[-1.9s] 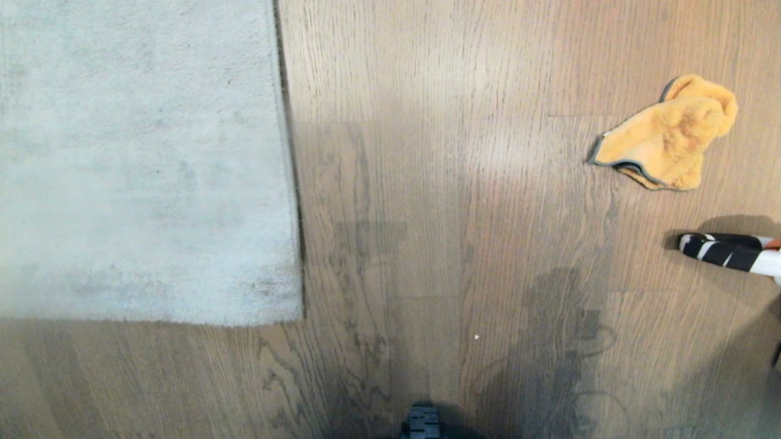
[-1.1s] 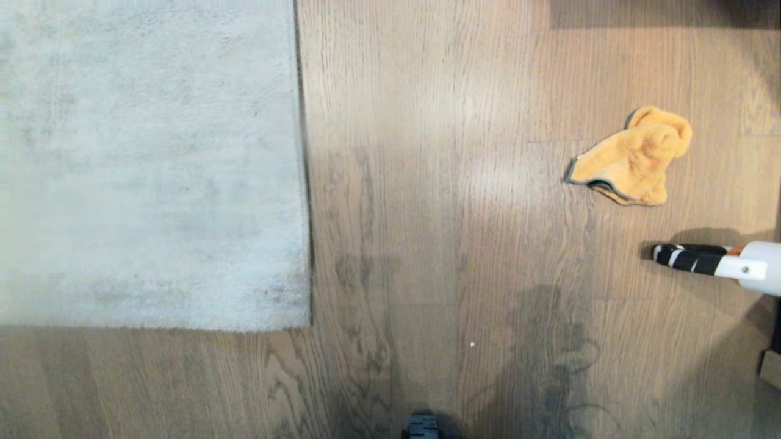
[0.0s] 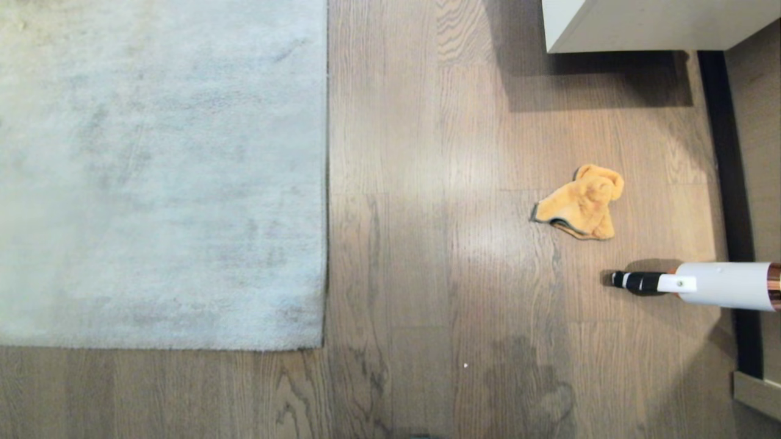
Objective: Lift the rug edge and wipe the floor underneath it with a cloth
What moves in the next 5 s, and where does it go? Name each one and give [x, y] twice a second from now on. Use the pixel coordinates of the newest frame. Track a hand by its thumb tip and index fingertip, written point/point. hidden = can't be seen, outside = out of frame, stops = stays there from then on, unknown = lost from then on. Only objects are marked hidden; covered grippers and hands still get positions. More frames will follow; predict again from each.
human hand on the left: outside outside outside outside outside outside [146, 16]/[150, 21] [168, 52]/[172, 57] [172, 59]/[176, 64] [173, 61]/[177, 66] [178, 69]/[181, 74]

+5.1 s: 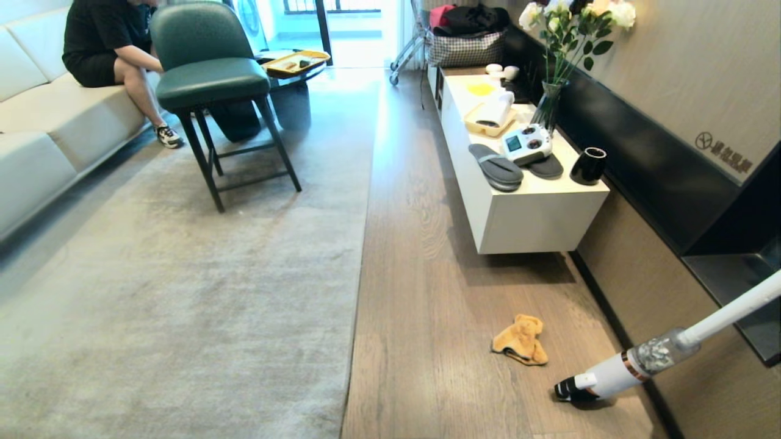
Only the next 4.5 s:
human hand on the left: [179, 72]/[183, 77] [186, 86]/[190, 91] [193, 97]/[196, 102] [198, 109]/[202, 113] [186, 83]/[192, 84] [190, 86]/[196, 87] [198, 97]/[204, 98] stops
human hand on the right: outside outside outside [182, 73]/[187, 74] [186, 74]/[192, 75] [195, 81]/[202, 81] [200, 90]/[206, 91] stops

